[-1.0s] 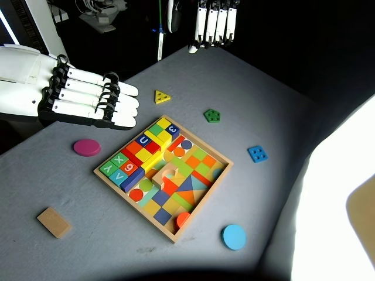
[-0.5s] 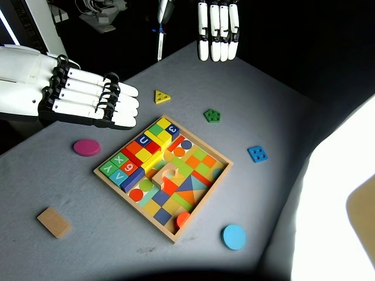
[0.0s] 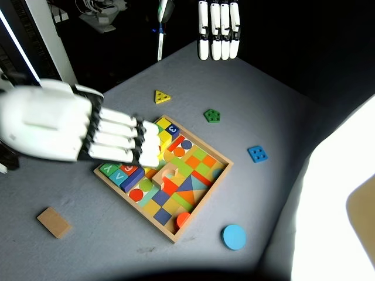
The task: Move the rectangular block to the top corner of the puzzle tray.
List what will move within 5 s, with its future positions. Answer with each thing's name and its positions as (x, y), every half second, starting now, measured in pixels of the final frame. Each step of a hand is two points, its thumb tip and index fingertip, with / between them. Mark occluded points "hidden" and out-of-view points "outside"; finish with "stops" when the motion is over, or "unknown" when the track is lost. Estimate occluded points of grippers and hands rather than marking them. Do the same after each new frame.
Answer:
wooden block with arch cutout: (165, 176) (165, 176) (165, 176) (165, 176) hidden hidden hidden (166, 204) hidden hidden hidden
left white robot hand: (103, 98)/(157, 129) (135, 121)/(186, 157) (147, 127)/(193, 161) (152, 131)/(196, 165) (152, 136)/(188, 170) (151, 141)/(181, 175) (152, 153)/(175, 187) (153, 167)/(174, 202) (152, 169)/(173, 204) (152, 162)/(172, 197) (151, 155)/(171, 191)

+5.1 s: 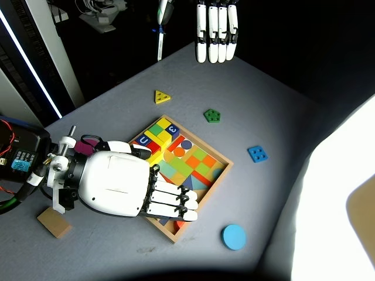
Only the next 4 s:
left white robot hand: (151, 154)/(171, 190) (144, 159)/(162, 193) (146, 163)/(165, 198) (151, 167)/(171, 203) (156, 170)/(175, 207) (158, 173)/(178, 210) (159, 172)/(180, 210) (152, 158)/(174, 198) (126, 129)/(148, 170)

